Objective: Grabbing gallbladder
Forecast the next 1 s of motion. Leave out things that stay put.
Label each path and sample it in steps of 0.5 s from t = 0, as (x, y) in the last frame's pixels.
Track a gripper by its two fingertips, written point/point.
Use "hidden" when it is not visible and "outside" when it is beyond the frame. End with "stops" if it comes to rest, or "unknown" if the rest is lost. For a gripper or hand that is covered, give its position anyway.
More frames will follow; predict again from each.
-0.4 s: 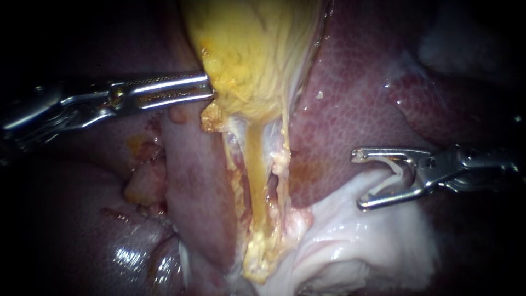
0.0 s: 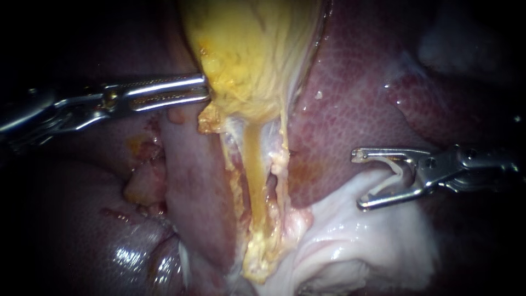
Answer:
left gripper: (205, 76)/(210, 95) (163, 94)/(167, 122) (203, 107)/(206, 148)

